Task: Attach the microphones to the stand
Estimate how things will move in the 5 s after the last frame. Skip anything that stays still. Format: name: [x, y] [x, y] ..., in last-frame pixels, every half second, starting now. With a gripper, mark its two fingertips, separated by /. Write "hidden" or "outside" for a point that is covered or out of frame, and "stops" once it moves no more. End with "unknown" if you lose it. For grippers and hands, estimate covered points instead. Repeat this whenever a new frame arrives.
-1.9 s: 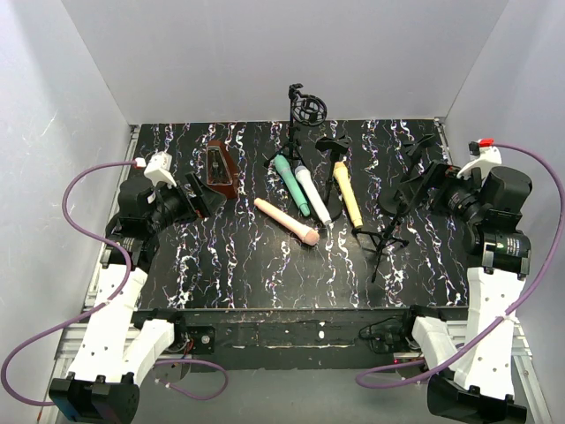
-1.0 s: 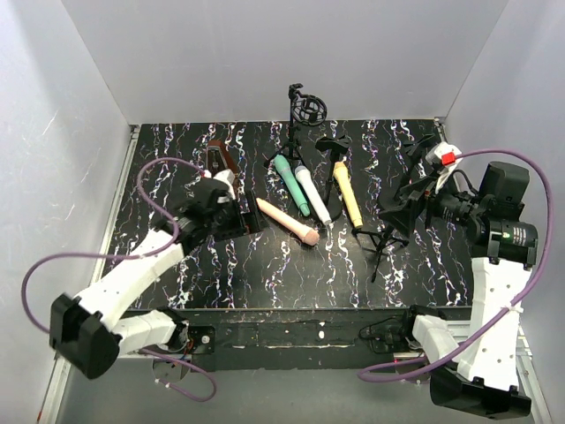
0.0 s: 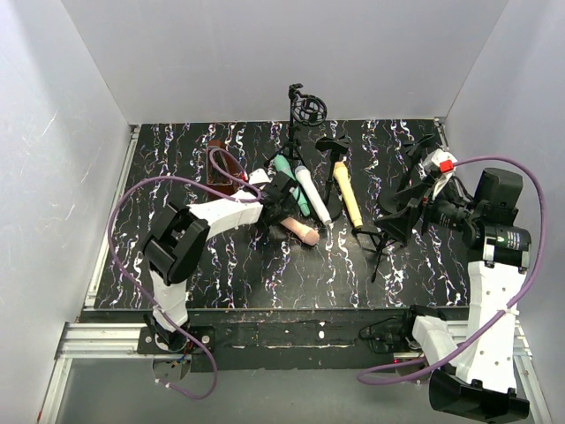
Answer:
pink microphone: [287, 222] [284, 225] [283, 221] [283, 215] [304, 199] [328, 193] [348, 192] [351, 190] [368, 176] [385, 203] [367, 209]
robot's left gripper: [268, 224]/[290, 210] [277, 220]/[284, 215] [264, 230]/[272, 225] [270, 220]/[278, 217] [303, 190]/[311, 189] [328, 189]/[336, 189] [346, 183]/[354, 182] [345, 180]/[359, 179] [279, 175]/[301, 179] [311, 200]/[326, 197] [345, 221]/[357, 216]
robot's right gripper: [374, 219]/[391, 196] [373, 222]/[390, 199] [372, 227]/[387, 203] [370, 236]/[382, 206] [359, 229]/[362, 201] [346, 214]/[348, 197] [338, 207]/[342, 202] [339, 210]/[340, 207] [363, 197]/[367, 185] [392, 204]/[391, 189] [367, 197]/[363, 188]

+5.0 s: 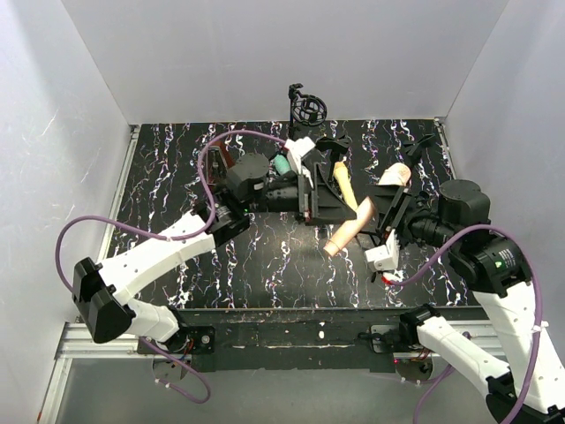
pink microphone: [367, 209] [361, 212] [311, 207] [296, 194] [291, 189] [290, 188] [291, 188] [292, 187] [292, 187] [296, 187] [305, 185]
robot's left gripper: [344, 220]/[357, 215] [353, 235]/[358, 234] [308, 231]/[312, 234] [295, 215]/[301, 221] [290, 209]/[296, 215] [291, 209]/[296, 216] [291, 209]/[296, 215] [292, 208]/[298, 214] [293, 207]/[299, 214] [295, 206]/[301, 213] [310, 205]/[316, 211]
robot's right gripper: [367, 197]/[364, 188] [361, 202]/[356, 190] [355, 240]/[359, 218] [337, 222]/[346, 185] [321, 211]/[329, 188] [319, 206]/[326, 186] [317, 200]/[325, 185] [314, 195]/[323, 183] [311, 192]/[321, 181] [307, 186]/[316, 175] [294, 183]/[300, 173]

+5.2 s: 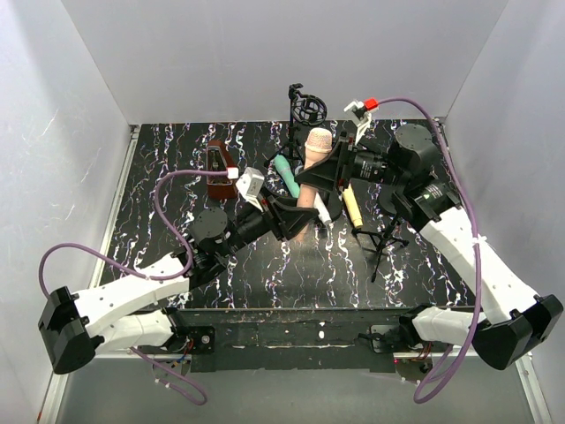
pink microphone: [310, 184] [322, 114] [322, 70] [321, 76] [319, 83] [314, 96] [311, 107] [307, 117] stops
green microphone: [291, 185] [291, 185] [291, 185] [291, 185] [290, 185] [290, 185] [290, 185] [290, 185] [290, 186] [286, 187] [270, 195]
robot's left gripper: [312, 203]/[318, 209] [258, 195]/[282, 210] [233, 220]/[261, 230] [236, 221]/[264, 230] [241, 221]/[268, 231] [250, 223]/[276, 232] [254, 230]/[280, 234] [256, 237]/[282, 236] [258, 240]/[284, 243] [280, 226]/[303, 246] [290, 220]/[313, 239]
robot's right gripper: [294, 177]/[297, 171] [307, 110]/[313, 102] [311, 62]/[321, 55] [315, 61]/[325, 55] [308, 82]/[317, 76] [302, 94]/[321, 83] [323, 93]/[345, 74] [350, 163]/[369, 130] [367, 210]/[386, 180] [367, 232]/[382, 202] [367, 221]/[384, 195]

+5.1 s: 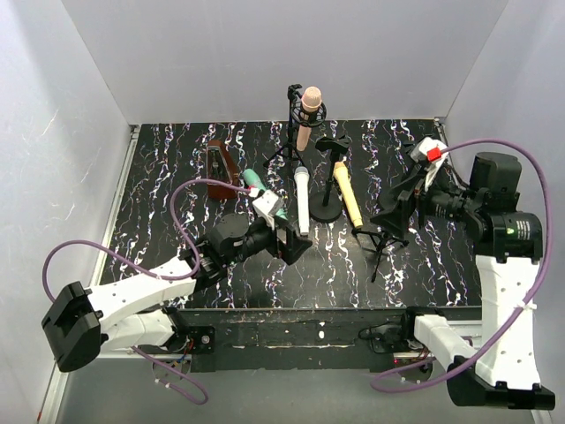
black round-base microphone stand: [329, 180] [329, 180] [329, 180] [329, 180] [329, 180] [329, 180] [329, 180] [329, 180] [326, 197] [321, 228] [320, 241]
robot's left gripper: [289, 222]/[312, 241] [270, 234]/[294, 248] [263, 238]/[288, 248] [261, 239]/[287, 249] [276, 167]/[299, 190] [310, 141]/[324, 167] [323, 132]/[331, 150] [329, 140]/[331, 144] [327, 153]/[328, 156] [322, 181]/[323, 185] [313, 194]/[318, 209]
robot's right gripper: [370, 216]/[388, 191] [371, 203]/[389, 182] [357, 186]/[370, 163] [347, 161]/[357, 135] [346, 183]/[354, 154] [352, 199]/[359, 170] [352, 202]/[358, 175] [353, 202]/[360, 175] [357, 205]/[364, 178] [359, 216]/[364, 186] [359, 224]/[363, 193]

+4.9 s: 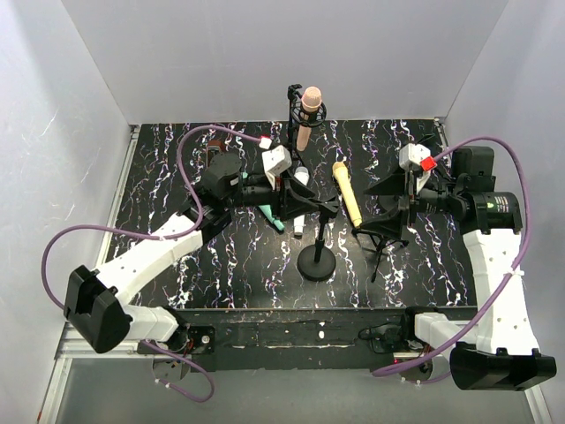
white microphone: [300, 201] [300, 201] [300, 201] [300, 201] [300, 201] [300, 202] [293, 198] [262, 190] [242, 198] [261, 214] [279, 222]
robot's left gripper: [315, 195]/[318, 207] [286, 183]/[304, 206] [258, 213]/[285, 208] [276, 204]/[302, 201] [283, 203]/[308, 202] [293, 207]/[303, 208] [294, 210]/[302, 211] [252, 206]/[261, 207] [241, 204]/[249, 211] [260, 224]/[264, 233] [274, 231]/[277, 240]
robot's right gripper: [359, 223]/[363, 192] [359, 228]/[363, 197] [361, 229]/[365, 200] [363, 222]/[370, 195] [364, 221]/[371, 195] [365, 221]/[371, 194] [365, 222]/[372, 195] [368, 220]/[375, 191] [372, 225]/[378, 191] [369, 222]/[371, 186] [350, 212]/[345, 174]

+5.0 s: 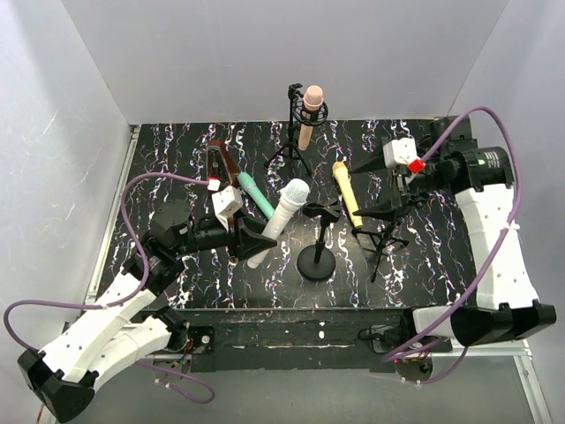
white microphone: [278, 223] [285, 215] [290, 210] [296, 205] [306, 209] stops
robot's left gripper: [274, 231]/[277, 240] [280, 222]/[283, 232] [287, 219]/[290, 229] [292, 212]/[295, 222] [306, 219]/[309, 228] [304, 212]/[311, 231] [284, 207]/[297, 240] [266, 220]/[281, 252] [268, 222]/[283, 253] [280, 212]/[295, 244] [291, 204]/[304, 237]
robot's right gripper: [351, 212]/[347, 174] [336, 230]/[329, 199] [331, 228]/[325, 200] [326, 216]/[324, 207] [326, 219]/[323, 209] [327, 230]/[322, 210] [339, 231]/[335, 204] [353, 240]/[352, 208] stops

